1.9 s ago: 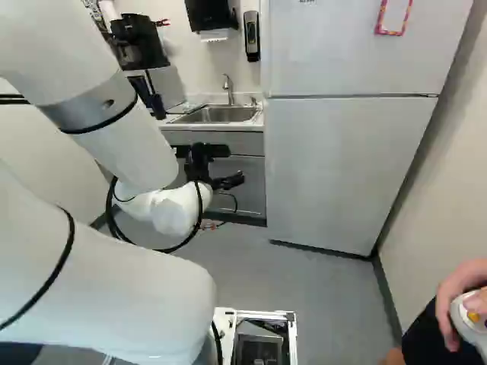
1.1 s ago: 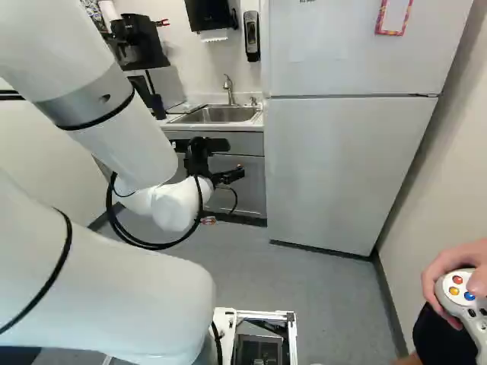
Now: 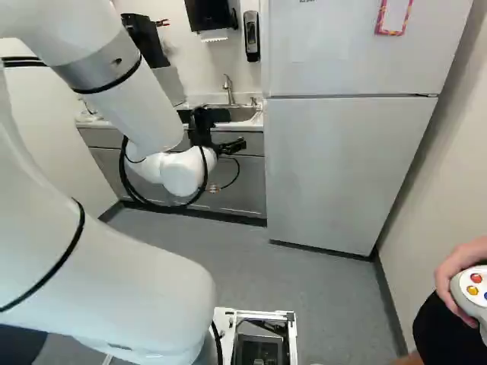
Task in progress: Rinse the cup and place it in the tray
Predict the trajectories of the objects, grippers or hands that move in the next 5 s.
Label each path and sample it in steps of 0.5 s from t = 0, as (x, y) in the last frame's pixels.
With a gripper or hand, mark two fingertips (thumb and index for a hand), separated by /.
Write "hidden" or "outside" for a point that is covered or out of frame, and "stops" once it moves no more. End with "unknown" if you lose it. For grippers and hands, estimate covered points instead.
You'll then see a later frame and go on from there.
robot gripper: (189, 138)/(241, 138) (189, 127)/(241, 127) (189, 115)/(241, 115) (189, 105)/(240, 105) (189, 97)/(240, 97) (189, 89)/(241, 89) (190, 84)/(241, 84) (190, 78)/(241, 78) (191, 74)/(242, 74) stops
human hand: (485, 280)/(459, 315) (485, 278)/(459, 314) (485, 278)/(459, 314) (485, 278)/(459, 313) (485, 276)/(459, 311) (485, 276)/(460, 311) (485, 275)/(460, 310) (485, 275)/(459, 309) (485, 276)/(452, 318) (485, 281)/(452, 320) (485, 301)/(468, 333)

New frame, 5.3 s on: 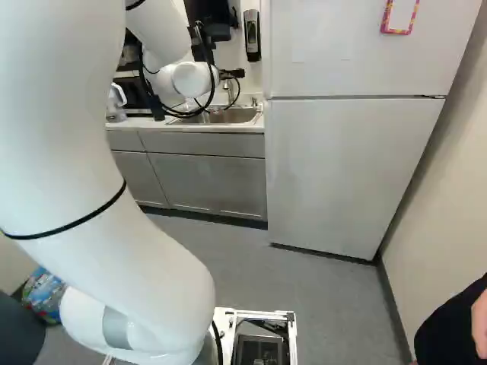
dark blue cup: (157, 108) (153, 109) (159, 110) (167, 110) (163, 113) (161, 115) (161, 117) (160, 120) (159, 123) stops
metal faucet handle: (228, 79) (226, 79) (234, 79) (246, 79) (245, 80) (246, 81) (250, 82) (255, 83) (259, 84) stops

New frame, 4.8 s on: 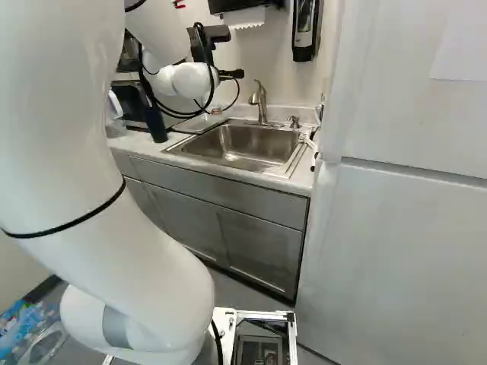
robot gripper: (191, 71)/(242, 71) (193, 72)/(243, 72) (196, 74)/(244, 74) (200, 74)/(247, 75) (204, 71)/(251, 72) (209, 71)/(255, 72) (213, 77)/(257, 80) (215, 80)/(258, 82) (217, 79)/(258, 82) (218, 76)/(259, 79) (216, 75)/(258, 77)

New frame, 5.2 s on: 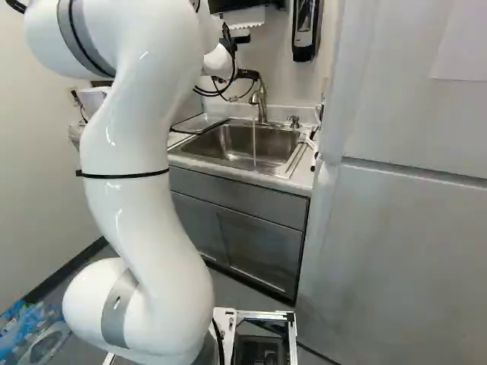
robot gripper: (215, 75)/(257, 77) (213, 75)/(257, 78) (212, 77)/(258, 80) (212, 81)/(259, 83) (214, 99)/(259, 100) (213, 118)/(258, 119) (206, 123)/(251, 124) (198, 125)/(242, 124) (189, 126)/(232, 125) (178, 128)/(220, 126) (167, 129)/(208, 125)

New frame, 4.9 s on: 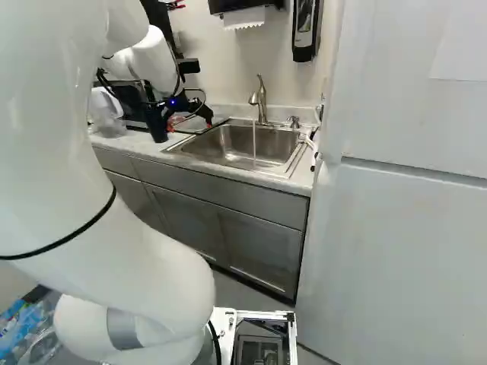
robot gripper: (170, 129)/(210, 126) (158, 126)/(198, 121) (146, 123)/(186, 116) (140, 120)/(180, 113) (137, 119)/(177, 113) (136, 119)/(174, 113) (137, 119)/(173, 113) (138, 120)/(173, 115) (138, 121)/(173, 116) stops

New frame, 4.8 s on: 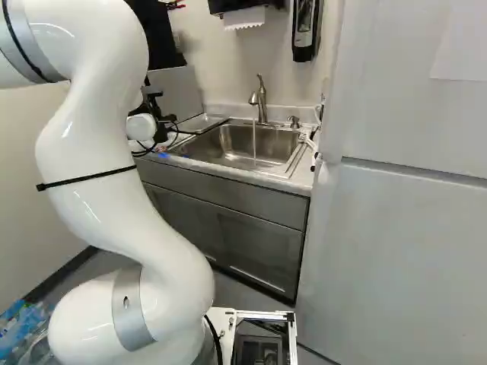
dark blue cup: (156, 125) (156, 125) (156, 125) (156, 125) (159, 123) (168, 117) (177, 115) (186, 115) (196, 115) (206, 117) (217, 121)
robot gripper: (141, 122)/(174, 119) (142, 123)/(174, 119) (143, 123)/(174, 119) (148, 122)/(167, 119) (151, 121)/(167, 118) (159, 113)/(175, 111) (168, 111)/(185, 109) (178, 111)/(195, 109) (188, 111)/(205, 109) (198, 113)/(216, 111) (208, 116)/(227, 116)

